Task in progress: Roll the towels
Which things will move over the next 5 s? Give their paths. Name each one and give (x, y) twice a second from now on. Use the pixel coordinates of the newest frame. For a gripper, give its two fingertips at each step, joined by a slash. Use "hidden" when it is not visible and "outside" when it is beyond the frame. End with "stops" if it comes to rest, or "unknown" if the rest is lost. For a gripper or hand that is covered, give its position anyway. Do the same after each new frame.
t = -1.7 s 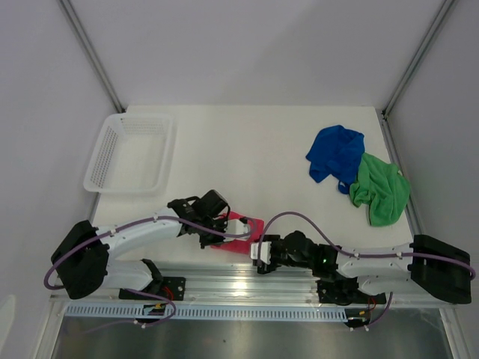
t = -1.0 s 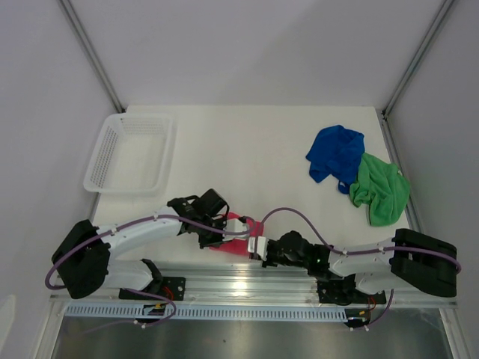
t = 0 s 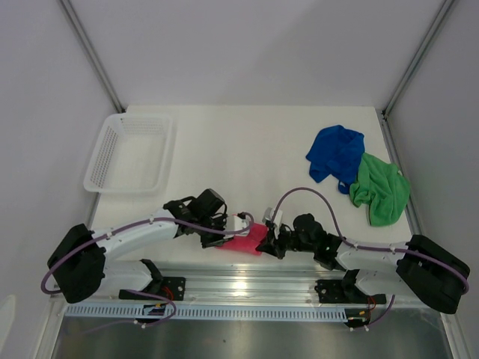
pink towel: (242, 237) (239, 243) (239, 241) (239, 239) (238, 239) (236, 239) (234, 241) (232, 241) (232, 242) (231, 239) (231, 236)
robot's left gripper: (222, 241)/(222, 245) (220, 253)/(220, 253) (220, 238)/(221, 249) (221, 239)/(221, 239) (221, 240)/(221, 240) (218, 243)/(218, 243) (216, 245)/(216, 245) (213, 237)/(215, 246) (215, 241)/(215, 241) (214, 238)/(214, 238) (214, 233)/(214, 233)
robot's right gripper: (256, 246)/(256, 246) (256, 250)/(256, 250) (256, 246)/(256, 246) (257, 243)/(257, 243) (256, 242)/(256, 242) (252, 246)/(252, 246) (251, 248)/(251, 248) (250, 245)/(250, 245) (251, 245)/(251, 245) (250, 238)/(250, 238) (253, 227)/(259, 224)

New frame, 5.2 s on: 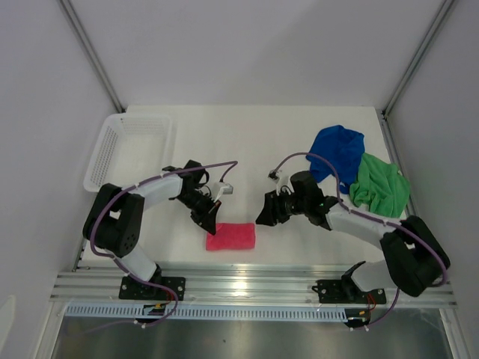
robot's left gripper: (214, 233)/(214, 233) (214, 232)/(214, 233) (210, 226)/(213, 230) (202, 211)/(208, 216) (224, 220)/(228, 227) (224, 228)/(228, 234) (224, 222)/(228, 231) (223, 226)/(228, 233) stops
robot's right gripper: (256, 221)/(263, 218) (233, 234)/(233, 234) (236, 232)/(236, 232) (238, 230)/(238, 230) (239, 228)/(239, 228) (244, 223)/(247, 222) (254, 216)/(268, 217) (251, 224)/(264, 229) (247, 226)/(257, 231) (248, 230)/(254, 233) (250, 230)/(252, 231)

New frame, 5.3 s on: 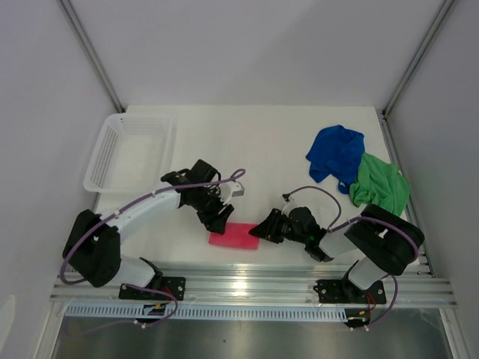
pink towel: (234, 236) (234, 237) (235, 235) (237, 229) (237, 225) (237, 226) (236, 225) (229, 218) (211, 199) (173, 172) (142, 165)
robot's left gripper: (218, 223)/(223, 232) (208, 215)/(218, 223) (207, 222)/(220, 226) (207, 223)/(220, 225) (210, 221)/(223, 221) (214, 227)/(225, 226) (222, 229)/(222, 229) (215, 221)/(215, 221) (198, 204)/(198, 204) (158, 176)/(158, 176) (126, 171)/(126, 171)
robot's right gripper: (249, 231)/(252, 232) (249, 233)/(252, 233) (251, 230)/(253, 230) (252, 227)/(255, 227) (253, 224)/(256, 224) (253, 224)/(256, 224) (252, 224)/(255, 224) (245, 218)/(247, 218) (227, 198)/(229, 198) (184, 162)/(186, 161) (143, 155)/(145, 154)

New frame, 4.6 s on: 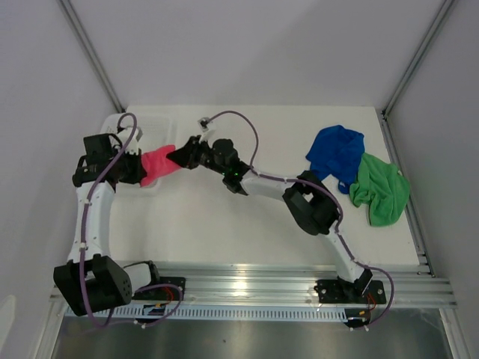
pink towel: (159, 164) (136, 165) (132, 170) (131, 170) (135, 174) stops
robot's left gripper: (145, 174)/(145, 174) (125, 173)/(125, 173) (121, 174)/(121, 174) (121, 174)/(121, 174) (122, 177)/(124, 177) (113, 173)/(123, 174) (116, 158)/(126, 160) (141, 159)/(149, 161) (143, 158)/(152, 160) (146, 164)/(154, 166) (140, 157)/(150, 161)
robot's right gripper: (167, 156)/(170, 156) (144, 159)/(147, 158) (138, 167)/(141, 166) (134, 170)/(144, 167) (142, 162)/(153, 160) (146, 164)/(158, 162) (150, 162)/(162, 159) (168, 162)/(179, 159) (200, 162)/(210, 161) (208, 165)/(218, 163) (211, 163)/(222, 162)

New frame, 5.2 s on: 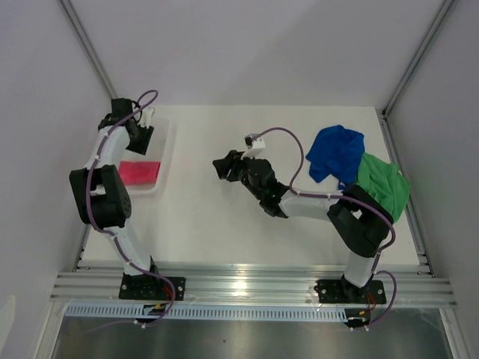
blue towel: (336, 156) (336, 156) (336, 156) (336, 156) (336, 156) (336, 156) (279, 172) (219, 190) (221, 243) (224, 242) (223, 231)
robot's left gripper: (133, 149)/(144, 153) (122, 127)/(138, 132) (169, 166)/(190, 185) (184, 181)/(201, 201) (191, 174)/(209, 193) (189, 174)/(207, 192) (186, 176)/(205, 193) (164, 157)/(188, 171) (190, 168)/(205, 186) (197, 230)/(199, 254) (203, 205)/(203, 205)
robot's right gripper: (214, 161)/(225, 160) (241, 147)/(256, 147) (323, 164)/(342, 172) (314, 165)/(327, 169) (300, 150)/(313, 149) (310, 155)/(311, 155) (291, 143)/(291, 143) (257, 143)/(257, 143) (275, 209)/(275, 209) (284, 206)/(284, 206) (278, 214)/(278, 214)

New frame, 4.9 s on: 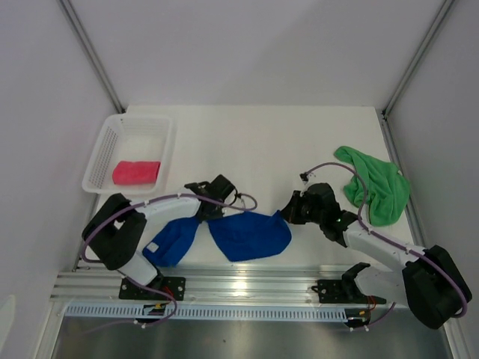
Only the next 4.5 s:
blue towel: (221, 236) (234, 206) (230, 203) (229, 202) (228, 197) (230, 172) (234, 118) (238, 64) (233, 111) (227, 164)
robot's left gripper: (201, 211)/(201, 211) (218, 161)/(226, 184) (223, 216)/(222, 240) (233, 220)/(233, 222) (222, 183)/(222, 183) (190, 159)/(190, 159) (209, 110)/(209, 110) (200, 44)/(200, 44) (212, 145)/(212, 146) (202, 202)/(204, 221)
robot's right gripper: (279, 213)/(279, 213) (271, 209)/(271, 209) (275, 206)/(275, 206) (279, 205)/(279, 205) (284, 177)/(284, 177) (303, 147)/(303, 147) (291, 92)/(291, 92) (307, 15)/(307, 15) (294, 137)/(294, 137) (269, 197)/(269, 197)

